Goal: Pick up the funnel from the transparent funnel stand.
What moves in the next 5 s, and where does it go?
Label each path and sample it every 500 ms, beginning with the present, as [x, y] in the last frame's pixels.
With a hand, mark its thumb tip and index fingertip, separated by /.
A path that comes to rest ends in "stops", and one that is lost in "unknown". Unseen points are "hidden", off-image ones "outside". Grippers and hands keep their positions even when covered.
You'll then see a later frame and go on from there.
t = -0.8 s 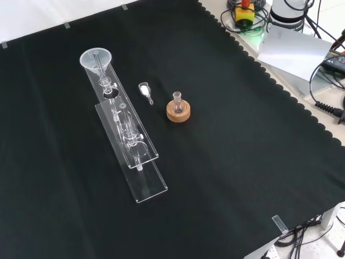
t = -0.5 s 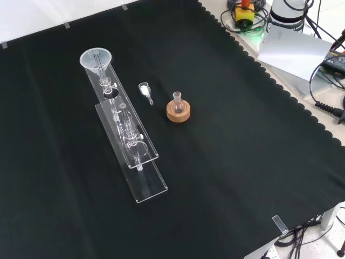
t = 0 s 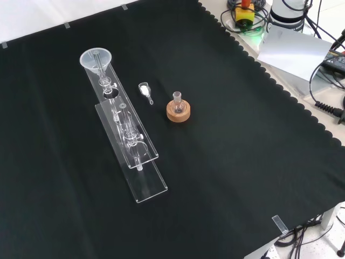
white five-fingered robot hand: outside outside outside outside outside [114, 18]/[72, 10] [116, 31]/[71, 25] [118, 44]/[70, 40] [121, 57]/[70, 56] [120, 59]/[69, 58] [119, 62]/[68, 61]

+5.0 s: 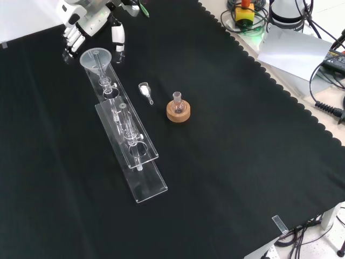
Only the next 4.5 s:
translucent plastic funnel: [96, 61] [96, 61] [96, 61] [96, 61] [96, 61] [96, 61] [96, 61] [96, 56] [95, 45] [96, 36]
white five-fingered robot hand: [119, 62]/[68, 61] [119, 63]/[69, 64] [121, 65]/[69, 66] [122, 66]/[70, 67] [121, 65]/[70, 67] [119, 65]/[71, 67] [118, 64]/[71, 66] [118, 60]/[71, 60] [117, 49]/[69, 47] [118, 40]/[70, 37]

